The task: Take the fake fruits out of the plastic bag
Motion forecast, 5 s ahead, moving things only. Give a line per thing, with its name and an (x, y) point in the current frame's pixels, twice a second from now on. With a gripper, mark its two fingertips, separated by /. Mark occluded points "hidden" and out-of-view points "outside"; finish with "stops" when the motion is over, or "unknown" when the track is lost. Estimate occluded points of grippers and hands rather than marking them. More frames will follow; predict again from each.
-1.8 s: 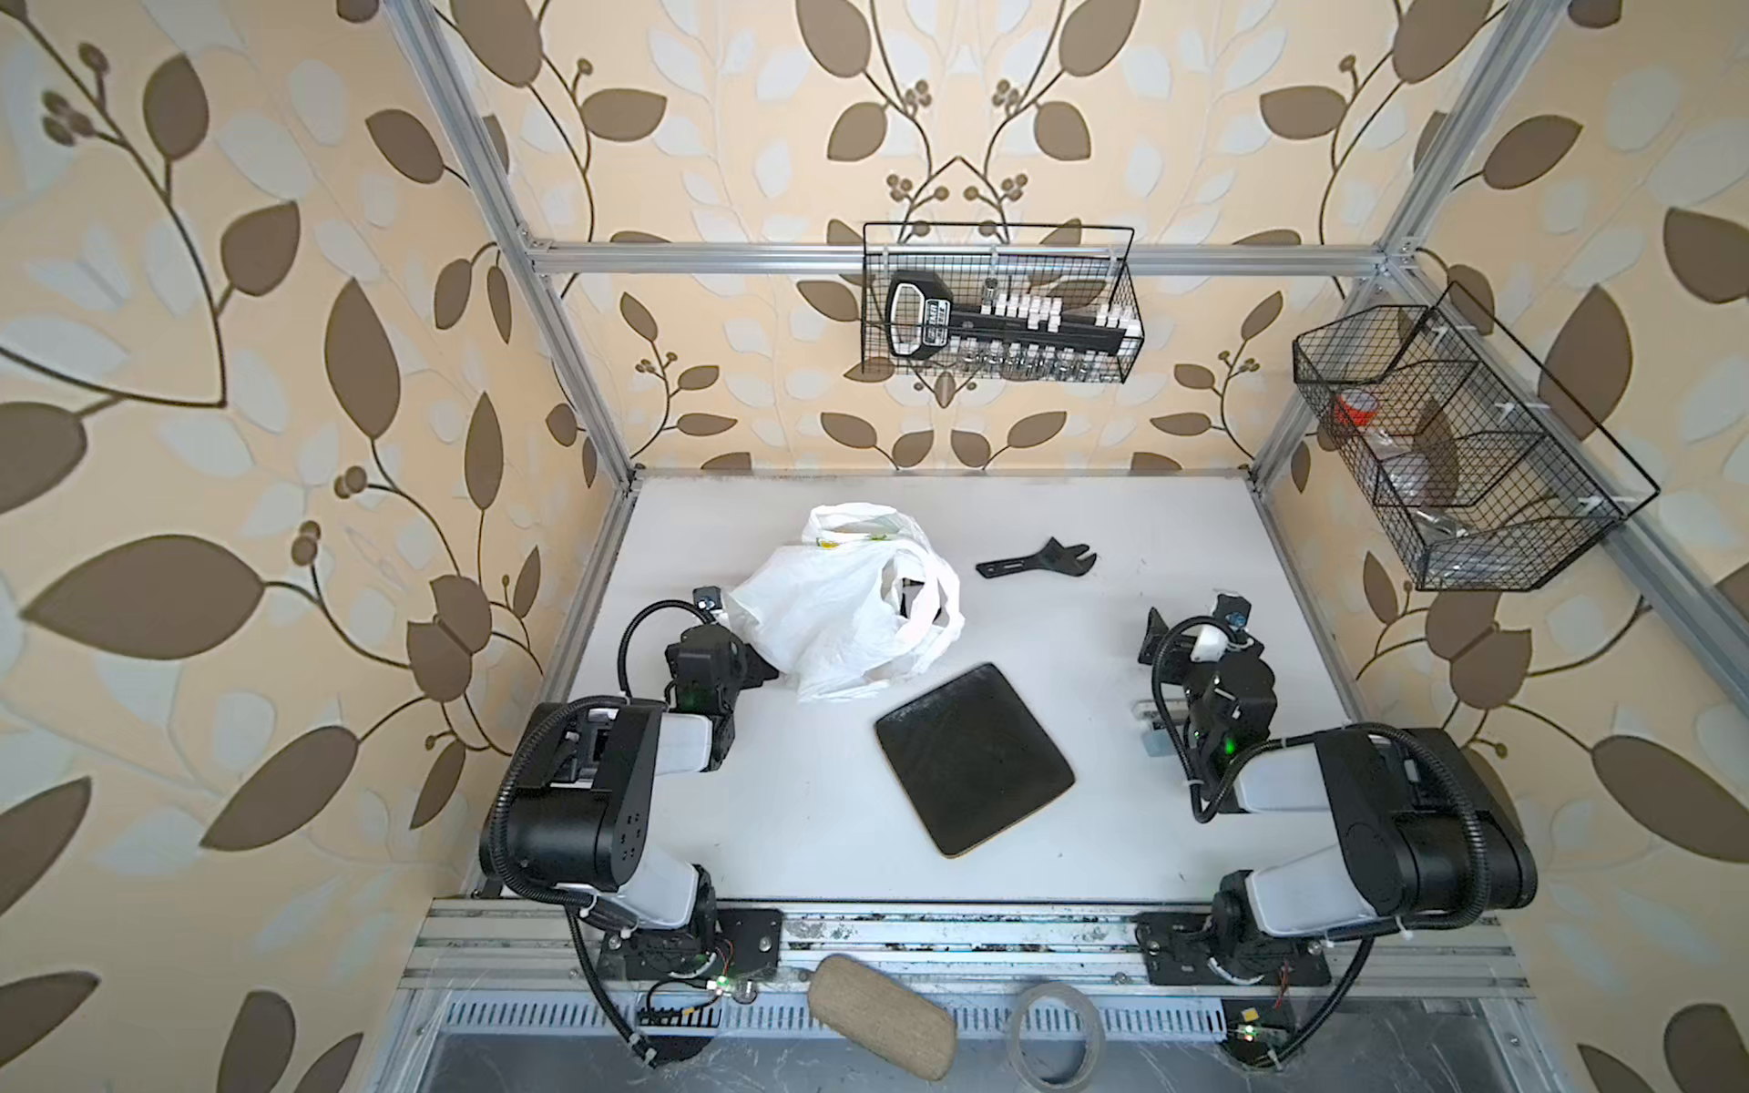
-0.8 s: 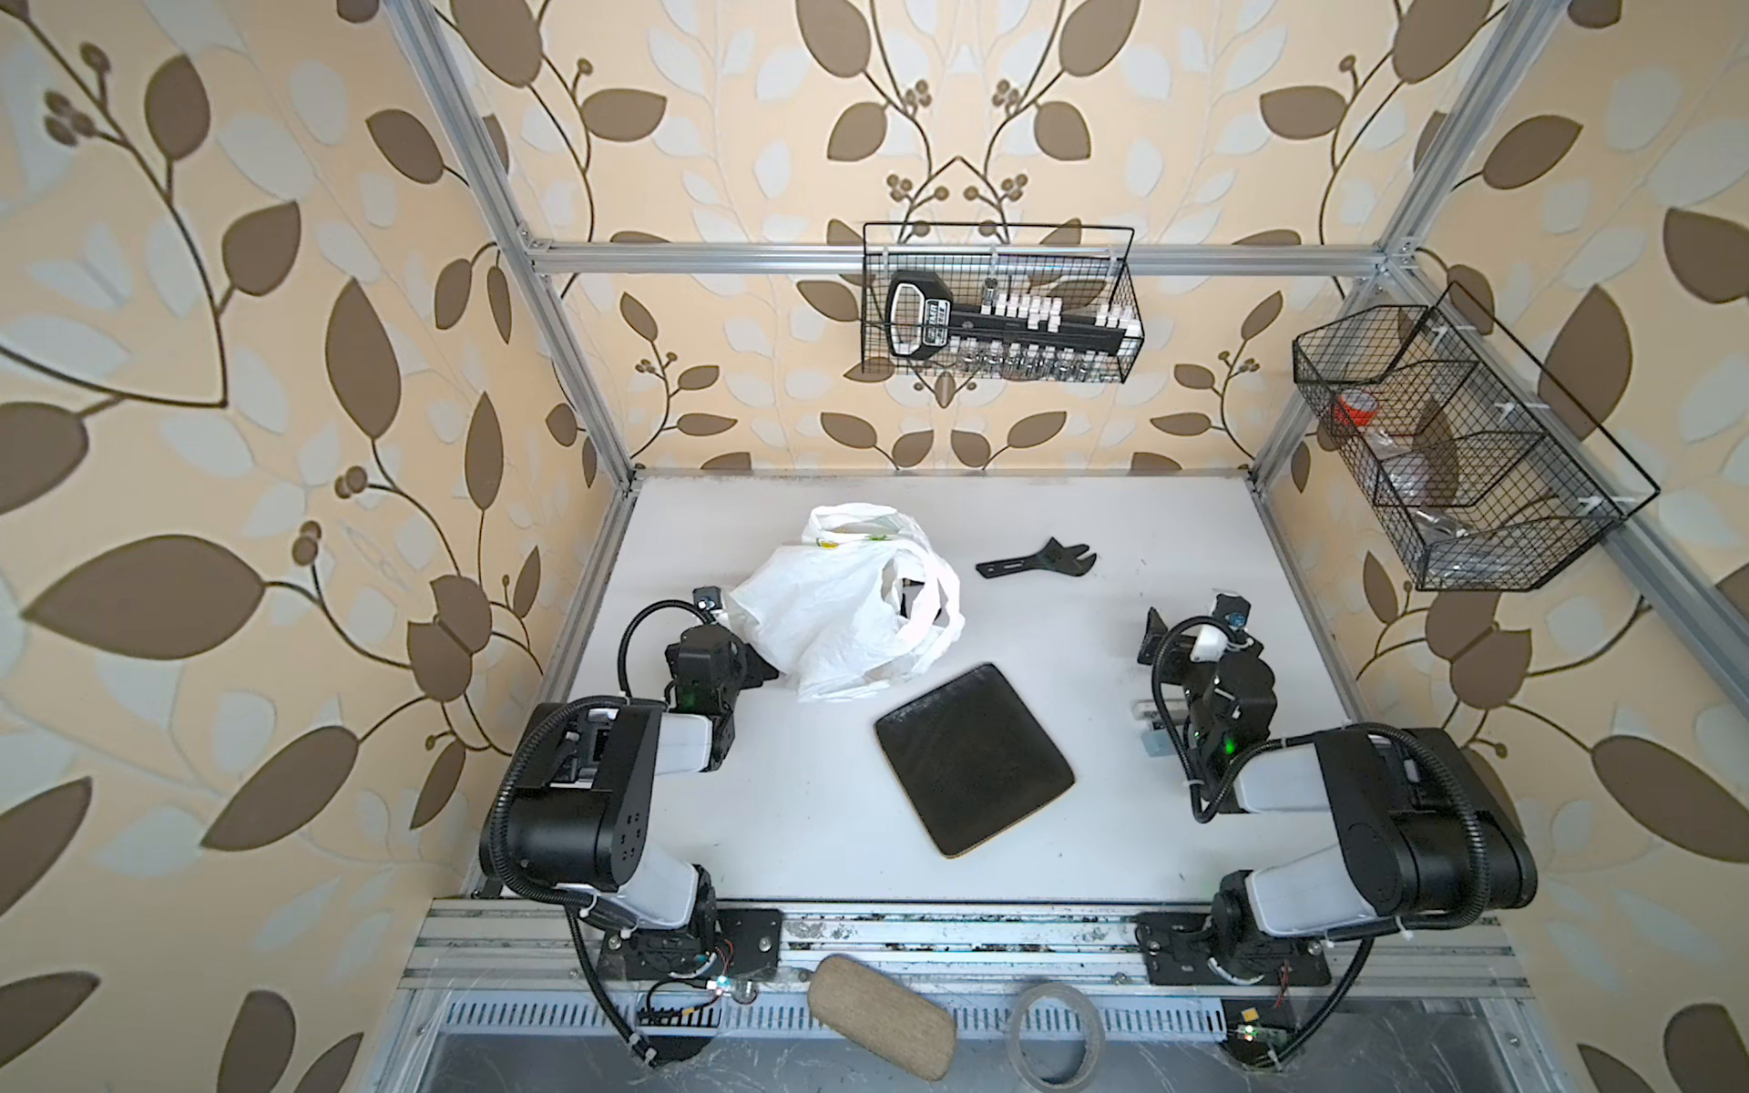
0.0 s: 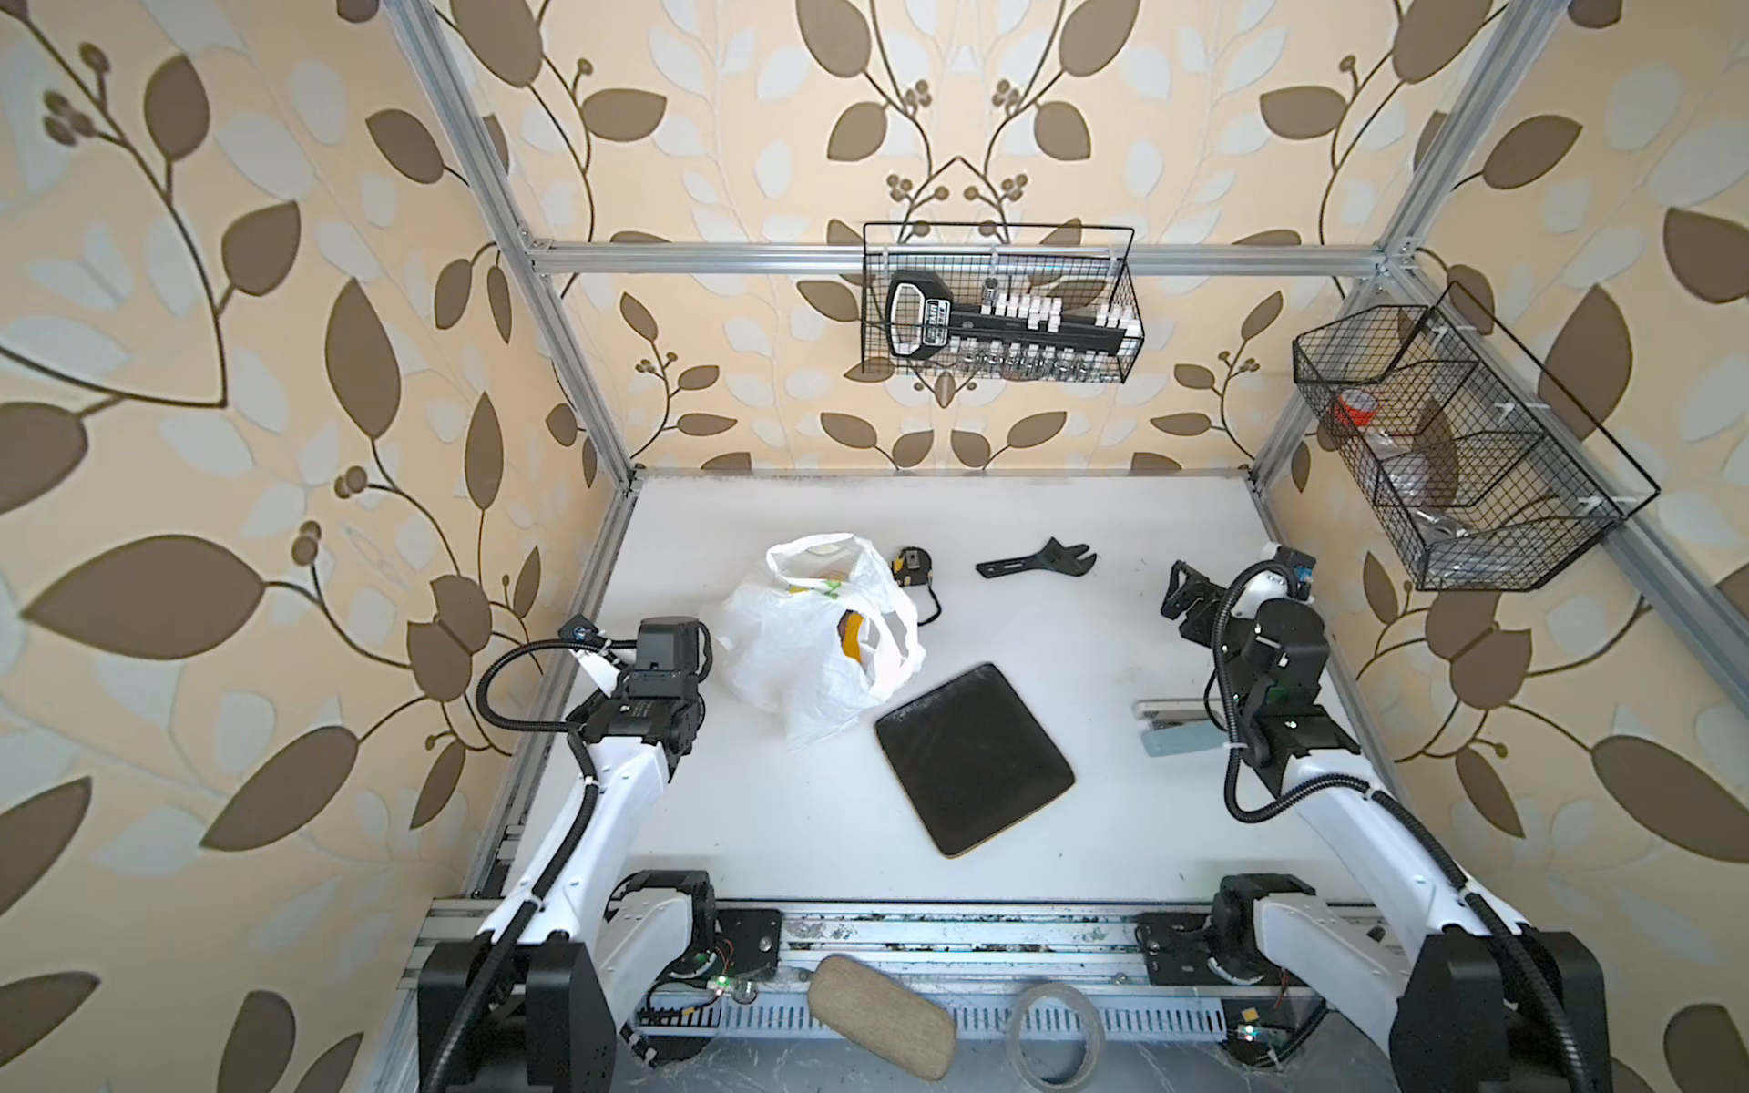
white plastic bag: (817, 634) (823, 645) (826, 659) (814, 655) (804, 631) (806, 628) (826, 589) (794, 568) (812, 571) (837, 580) (859, 589)
red and yellow fake mango: hidden hidden (826, 685) (820, 681) (816, 677) (813, 675) (812, 636) hidden (795, 609) (813, 629) (827, 647)
fake strawberry with green top: hidden hidden (822, 648) (820, 648) (819, 648) (817, 649) (821, 613) hidden (801, 596) (814, 615) (824, 632)
robot's left gripper: (587, 709)/(647, 653) (626, 643)/(699, 600) (688, 649)/(756, 622) (689, 704)/(765, 680) (715, 699)/(793, 689) (725, 685)/(803, 700) (732, 655)/(735, 656) (691, 531)/(694, 530) (762, 570)/(764, 568) (797, 598)/(798, 596) (800, 611)/(801, 609)
robot's right gripper: (1175, 567)/(1237, 592) (1055, 587)/(1098, 578) (903, 661)/(934, 635) (877, 598)/(879, 597) (851, 551)/(853, 550) (855, 544)/(856, 544) (900, 505)/(902, 505) (861, 396)/(862, 396) (903, 476)/(905, 475) (1005, 537)/(1057, 521) (919, 640)/(944, 614)

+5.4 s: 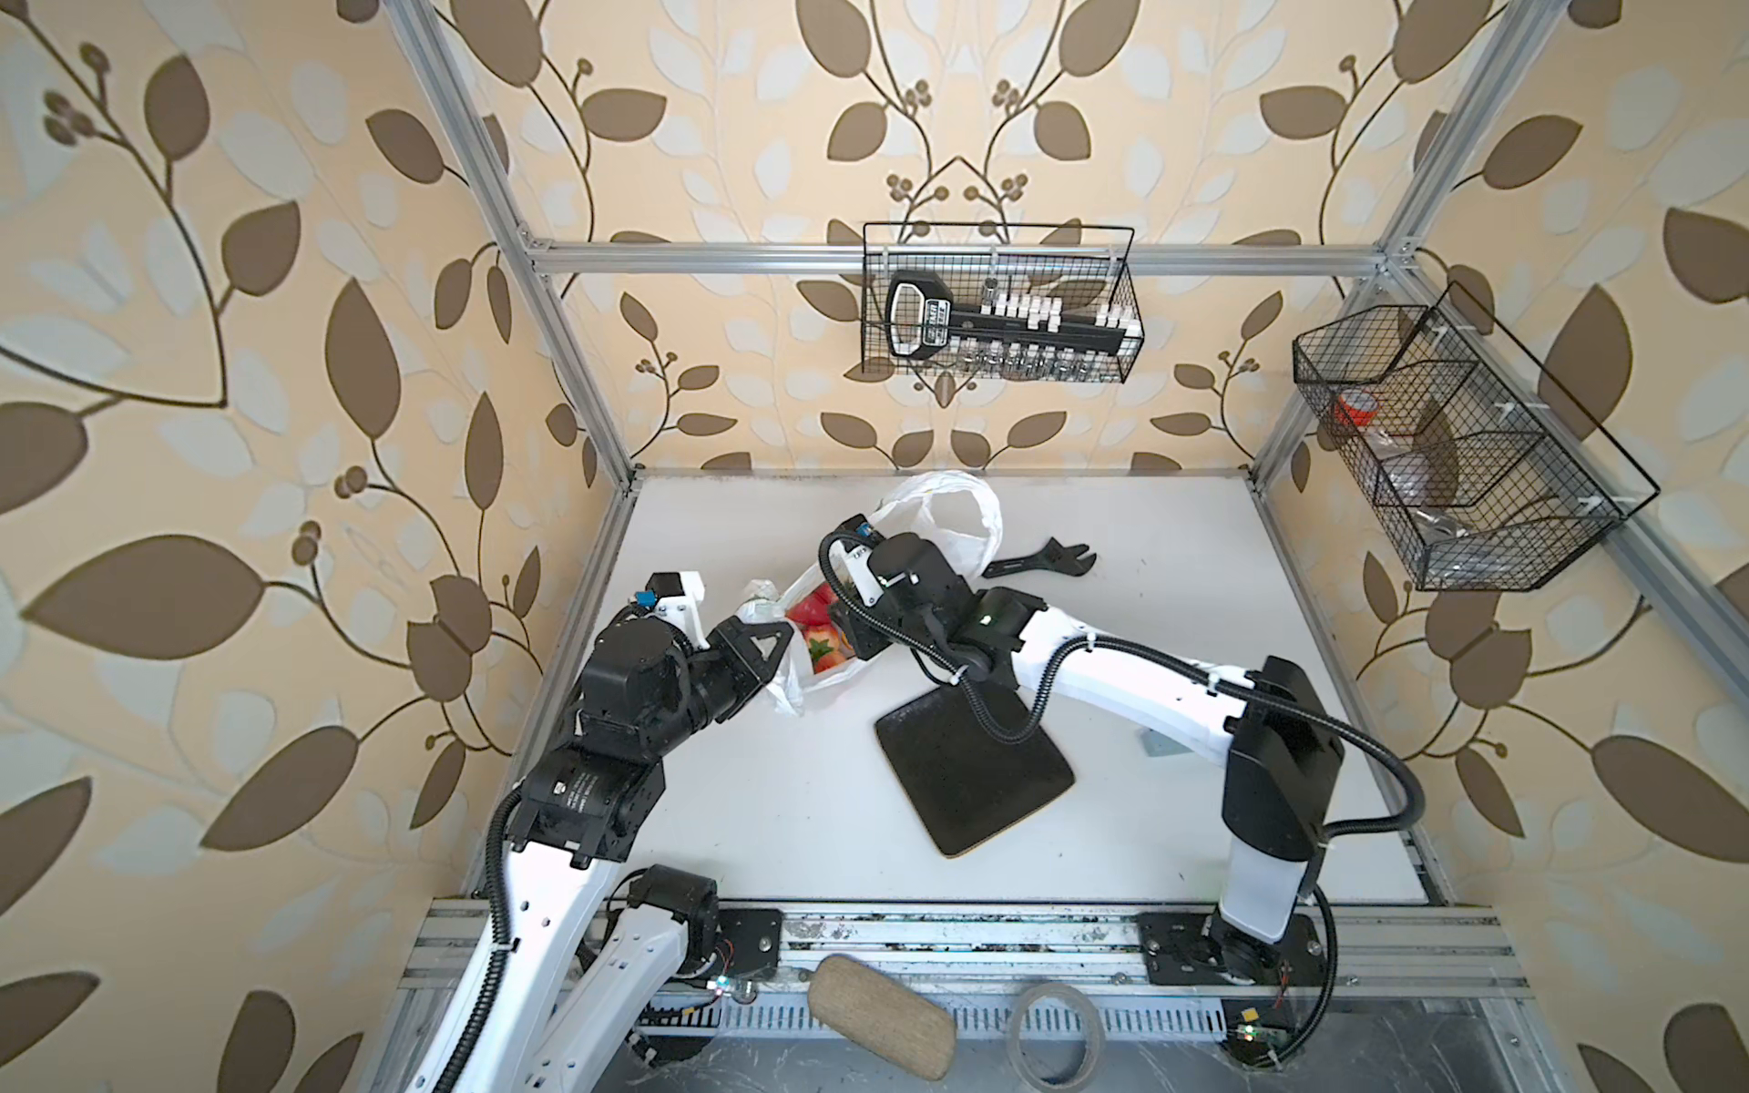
white plastic bag: (864, 593) (859, 624) (860, 639) (859, 645) (847, 663) (834, 672) stops
red and yellow fake mango: (825, 653) (829, 668) (829, 678) (828, 683) (830, 684) (831, 683) hidden hidden hidden hidden (868, 728)
robot's left gripper: (788, 629)/(789, 627) (775, 670)/(777, 668) (774, 662)/(776, 660) (770, 670)/(772, 668) (765, 717)/(767, 716) (771, 728)/(773, 727) (772, 732)/(773, 730) (771, 731)/(773, 730) (770, 730)/(772, 728) (766, 716)/(767, 714) (768, 708)/(770, 706)
robot's right gripper: (829, 612)/(851, 599) (887, 698)/(912, 678) (854, 666)/(868, 632) (841, 674)/(844, 647) (855, 661)/(881, 627) (830, 633)/(879, 621) (806, 674)/(853, 659) (810, 683)/(852, 668) (815, 677)/(840, 666) (813, 665)/(839, 653) (837, 701)/(862, 685)

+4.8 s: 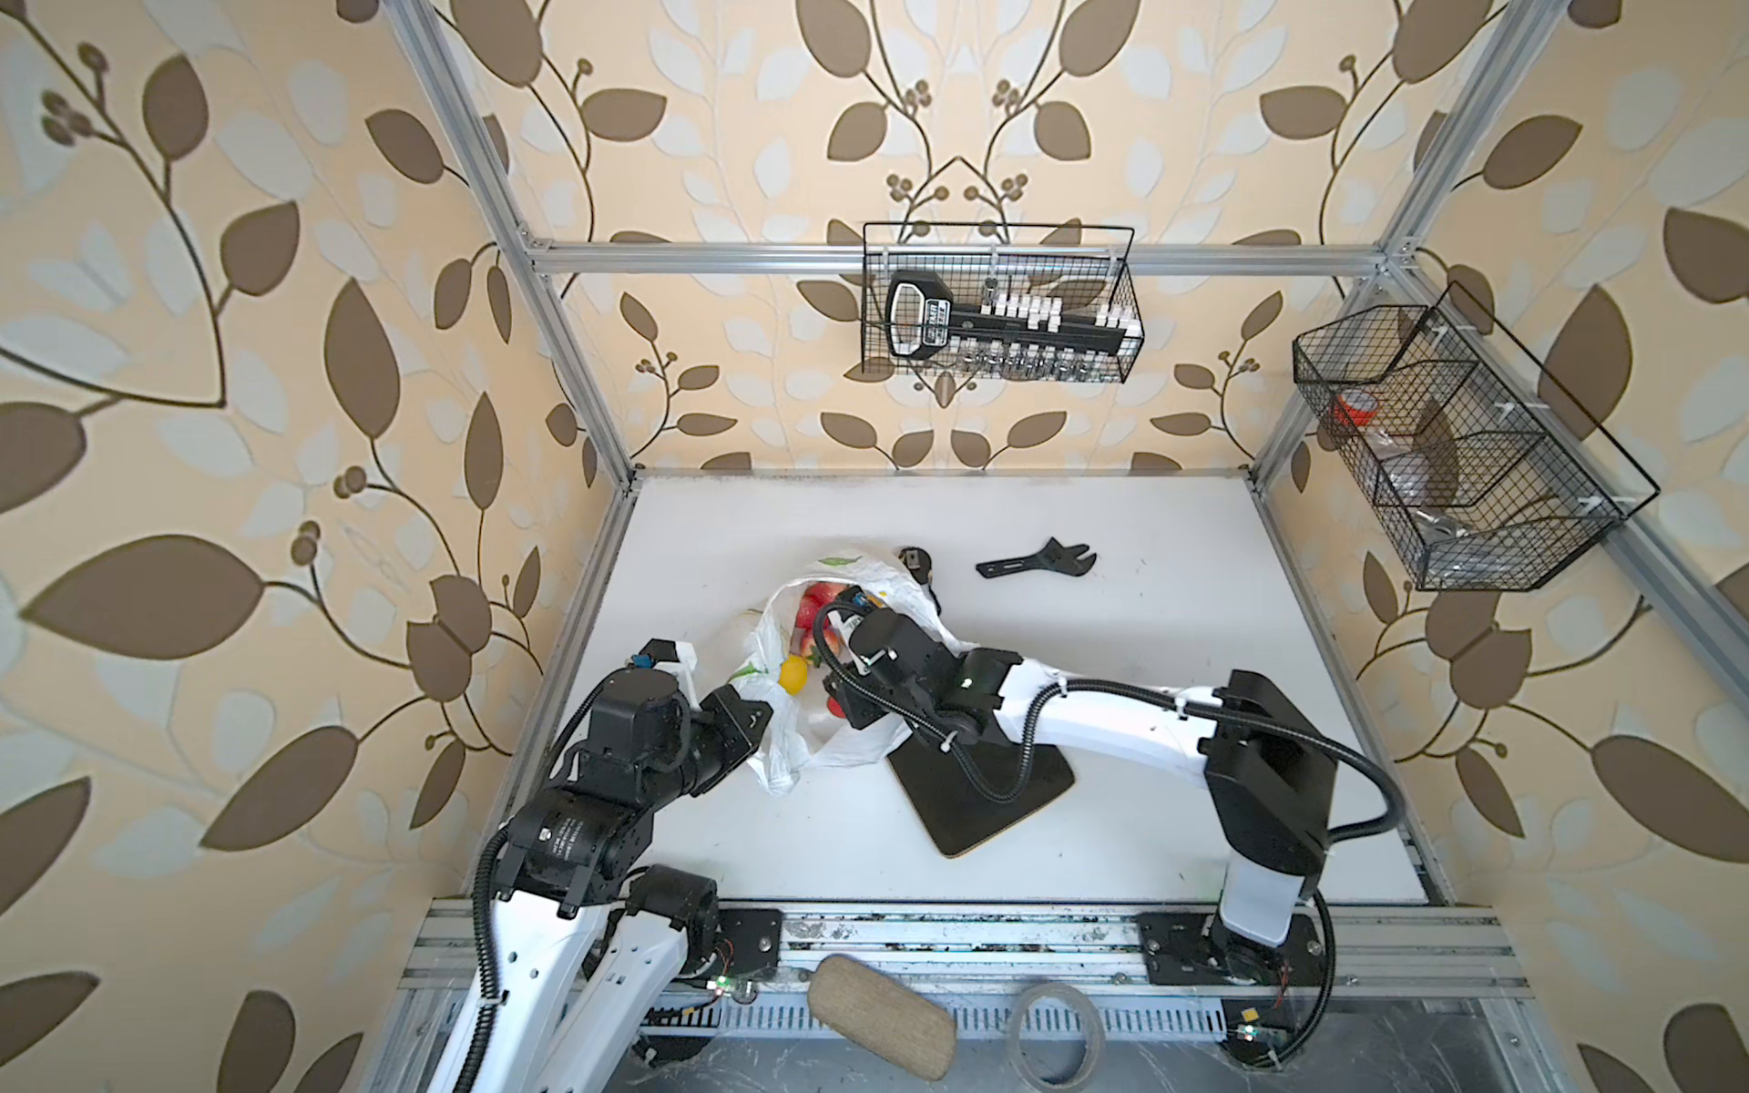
red and yellow fake mango: (844, 700) (902, 763) (948, 790) (943, 797) stops
robot's left gripper: (767, 710)/(769, 708) (768, 708)/(770, 706) (766, 707)/(768, 705) (766, 707)/(768, 705) (765, 706)/(767, 705) (765, 707)/(767, 705) (758, 714)/(759, 713) (748, 739)/(750, 737) stops
robot's right gripper: (828, 685)/(852, 672) (891, 752)/(914, 734) (931, 770)/(955, 759) (927, 772)/(955, 764) (930, 770)/(970, 759) (960, 783)/(988, 759) (833, 742)/(865, 715) (810, 674)/(854, 661) (800, 649)/(845, 646) stops

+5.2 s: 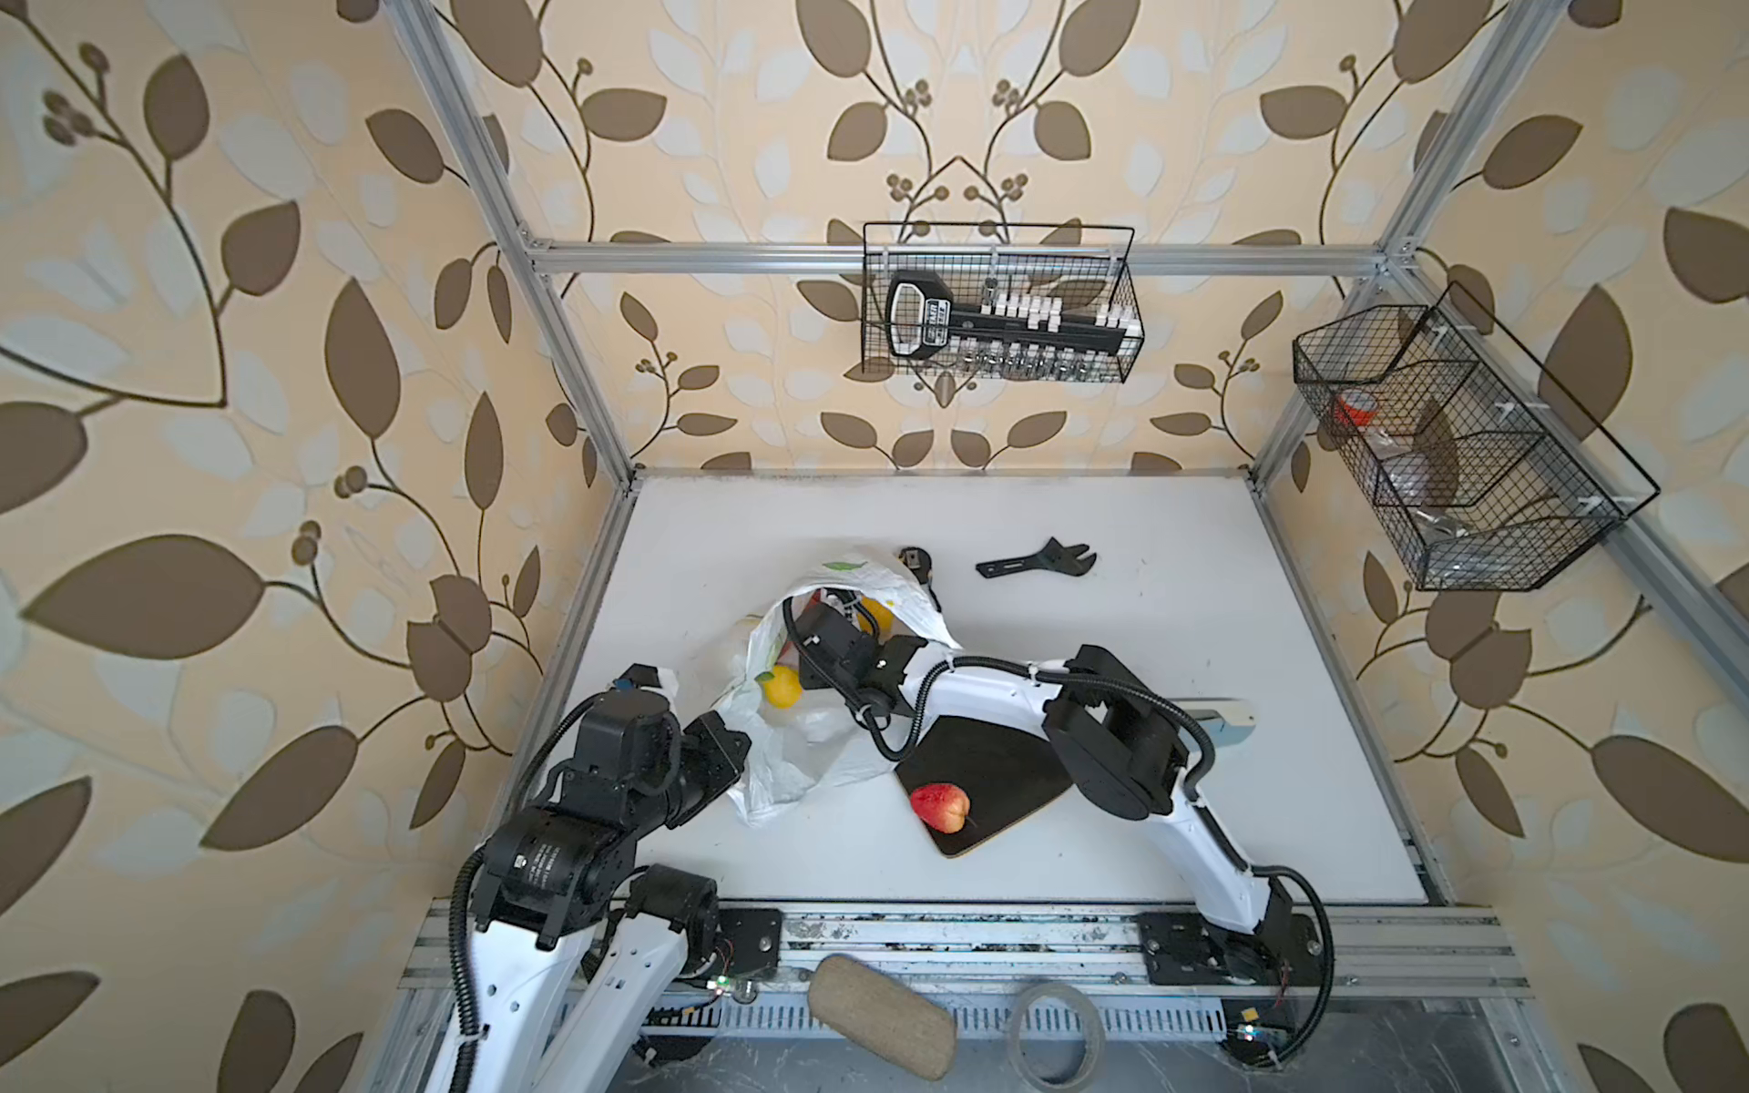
fake strawberry with green top: hidden (834, 713) (888, 746) (939, 767) (964, 764) (989, 762) hidden hidden (992, 771) stops
robot's right gripper: (804, 650)/(838, 648) (813, 692)/(848, 683) (854, 784)/(887, 761) (969, 790)/(1004, 776) (972, 773)/(1008, 767) (966, 772)/(1016, 765) (937, 777)/(978, 749) (805, 713)/(845, 691) (757, 699)/(801, 675) (747, 706)/(788, 683) (765, 695)/(791, 680)

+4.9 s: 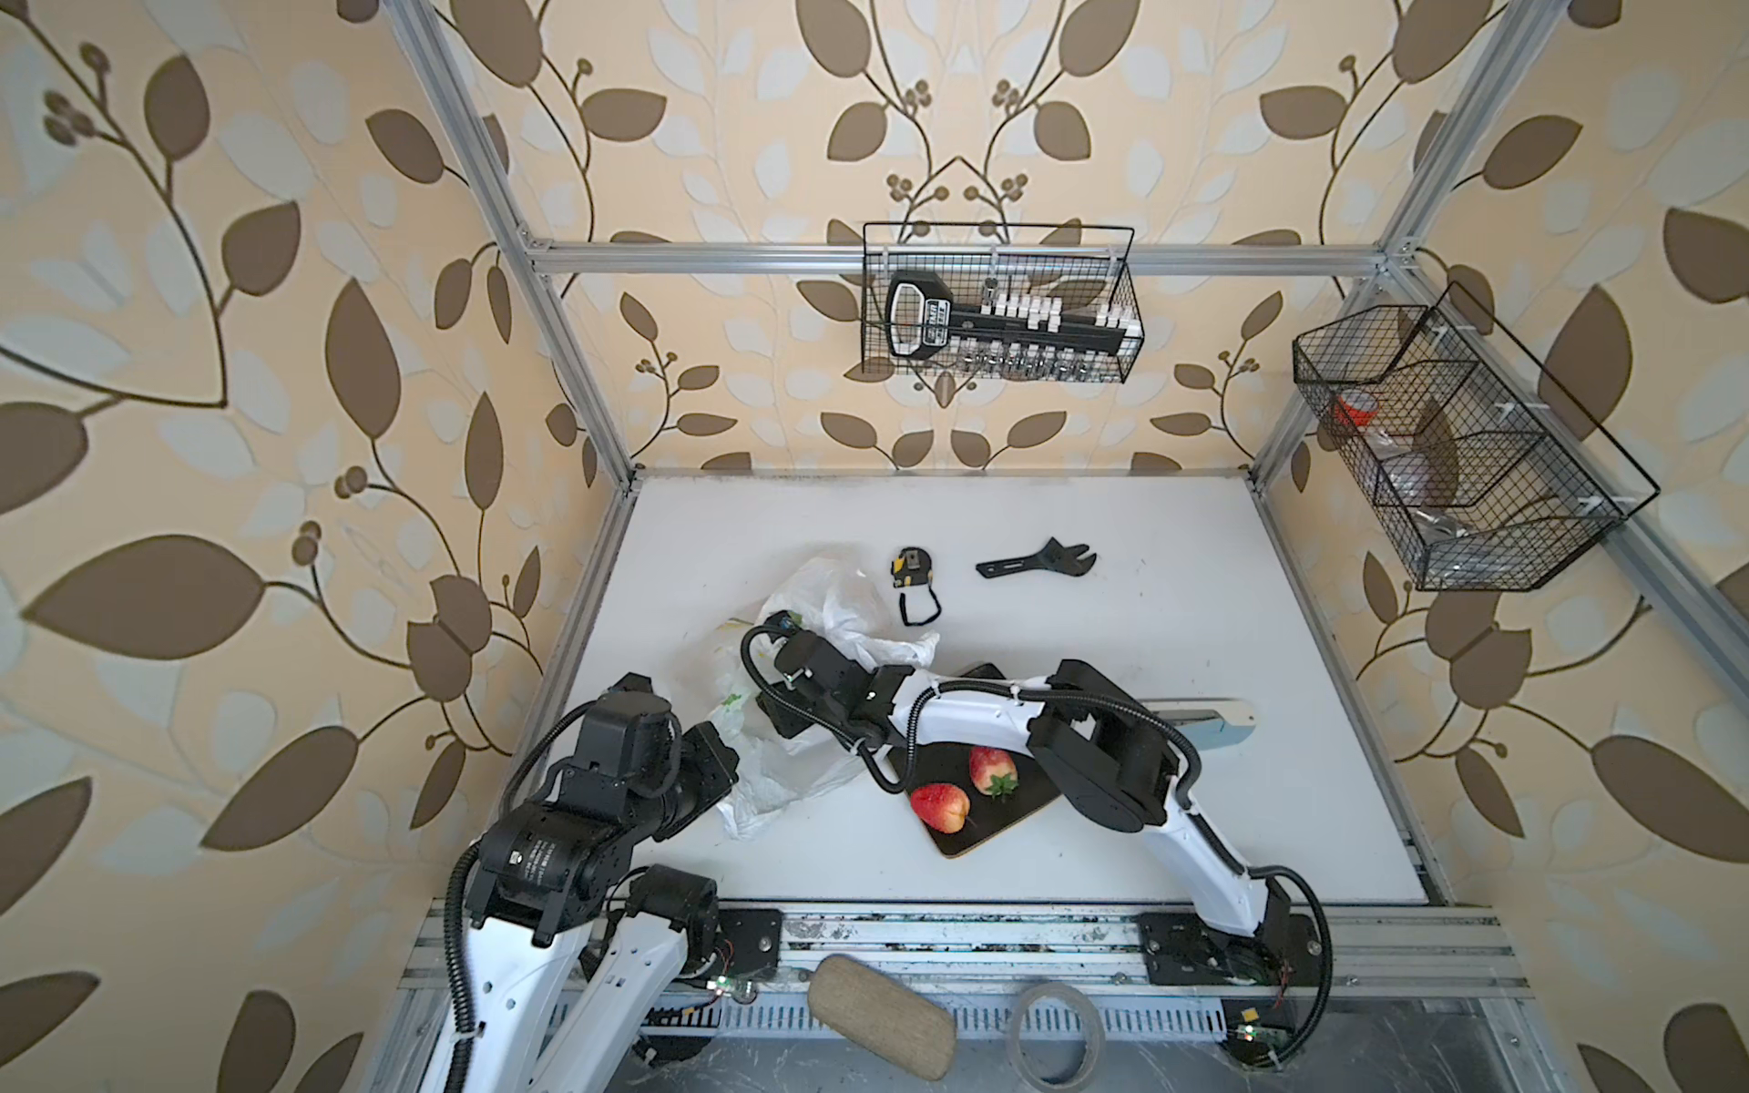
white plastic bag: (801, 686) (817, 677) (830, 669) stops
fake lemon with leaves: hidden hidden (838, 697) (885, 742) (1011, 765) (1032, 745) (1029, 749) (1028, 754) hidden hidden (1028, 757)
robot's left gripper: (733, 757)/(735, 755) (738, 741)/(740, 739) (737, 725)/(739, 723) (740, 724)/(742, 722) stops
robot's right gripper: (760, 699)/(788, 684) (798, 702)/(822, 686) (841, 731)/(864, 714) (892, 777)/(914, 756) (1027, 795)/(1052, 783) (1046, 768)/(1073, 766) (1022, 779)/(1063, 777) (1029, 727)/(1071, 723) (868, 742)/(895, 710) (844, 689)/(847, 659) (837, 674)/(840, 640)

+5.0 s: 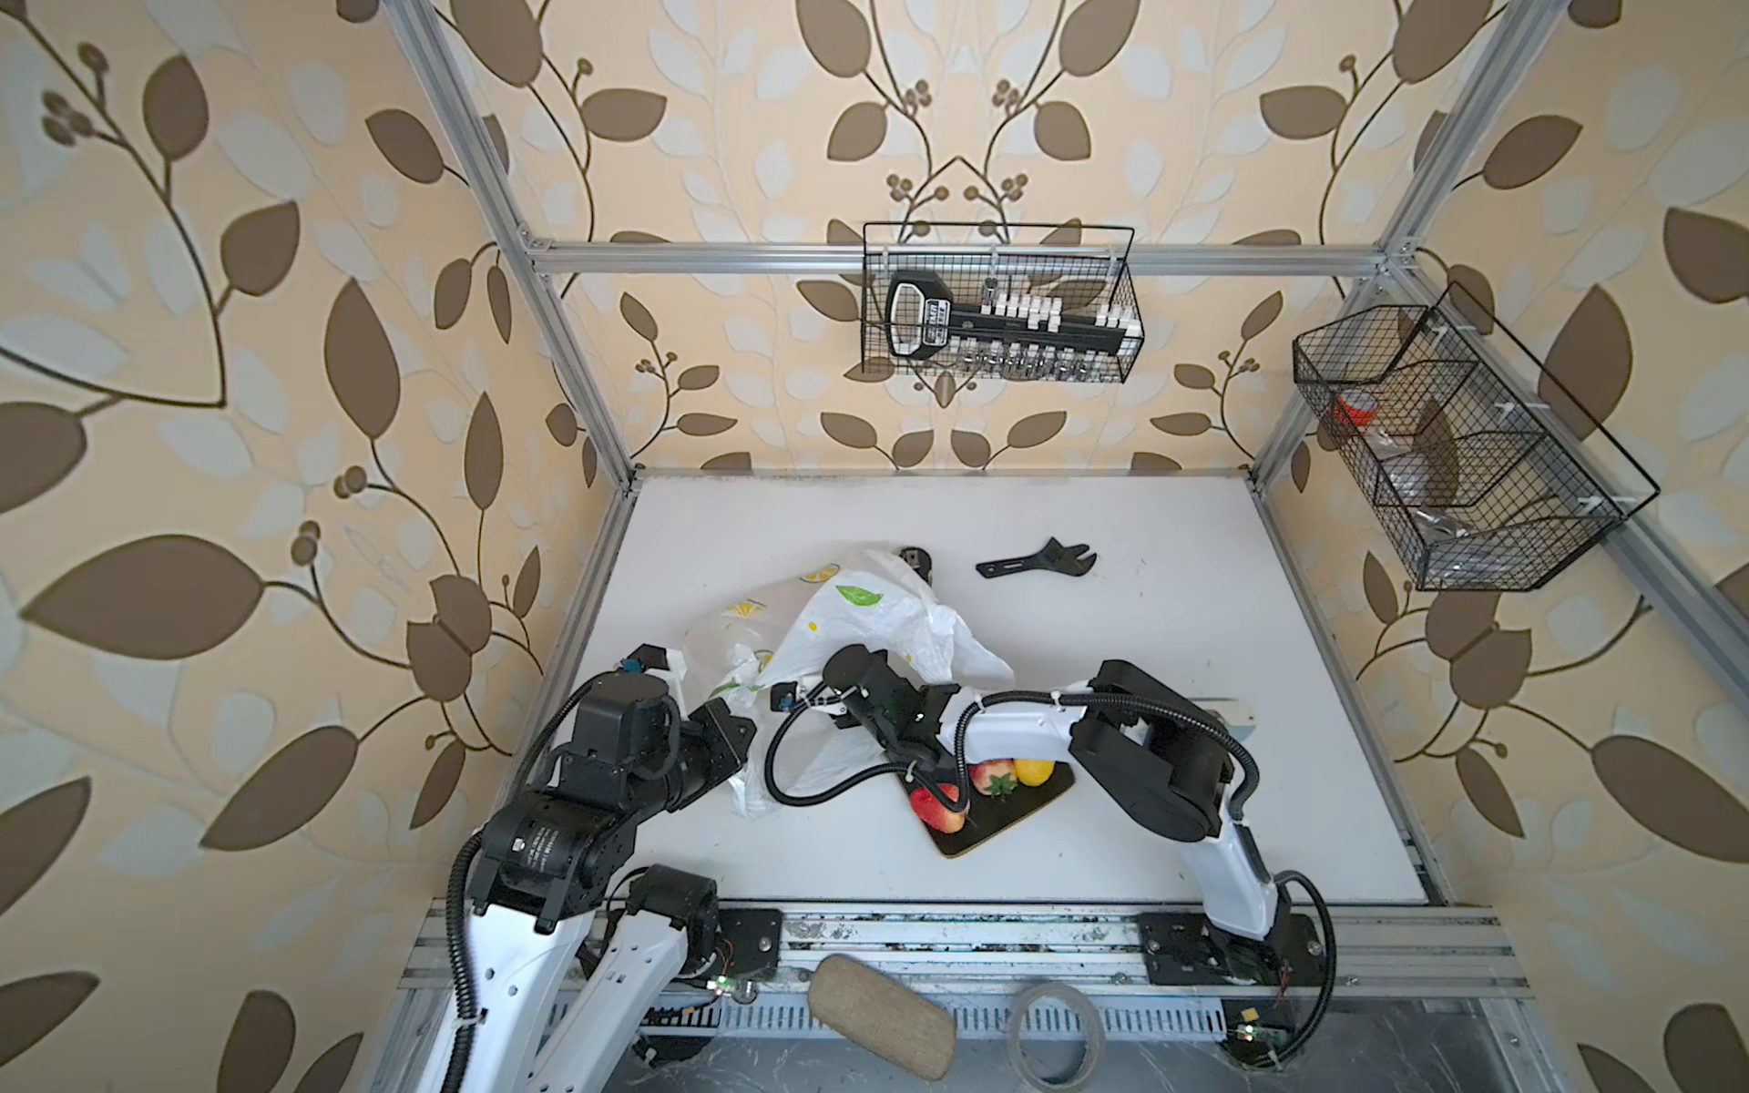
white plastic bag: (834, 672) (828, 675) (811, 669) (808, 669) (807, 668) (809, 665) (814, 661) (815, 646) (808, 636) (821, 636) (831, 626)
yellow-orange fake fruit: hidden (847, 634) hidden hidden hidden hidden (825, 642) (808, 649) (804, 641) (806, 615) (790, 596)
red fake apple: hidden hidden (812, 626) (812, 626) hidden (806, 631) (804, 656) (777, 640) stops
fake peach: hidden hidden (825, 612) (825, 612) hidden (814, 607) (819, 627) (798, 626) hidden hidden (790, 623)
robot's left gripper: (751, 727)/(754, 726) (757, 736)/(759, 735) (767, 738)/(769, 736) (770, 736)/(772, 735) (770, 739)/(772, 738) (762, 741)/(764, 739) (759, 718)/(761, 716) (745, 642)/(747, 640) (741, 598)/(743, 597) (745, 629)/(747, 627) (758, 644)/(760, 643)
robot's right gripper: (835, 675)/(836, 643) (850, 659)/(889, 626) (833, 598)/(881, 597) (829, 609)/(877, 615) (824, 604)/(865, 609) (822, 618)/(855, 616) (814, 658)/(845, 649) (785, 653)/(813, 635) (800, 673)/(819, 643) (787, 642)/(807, 609) (773, 620)/(802, 605)

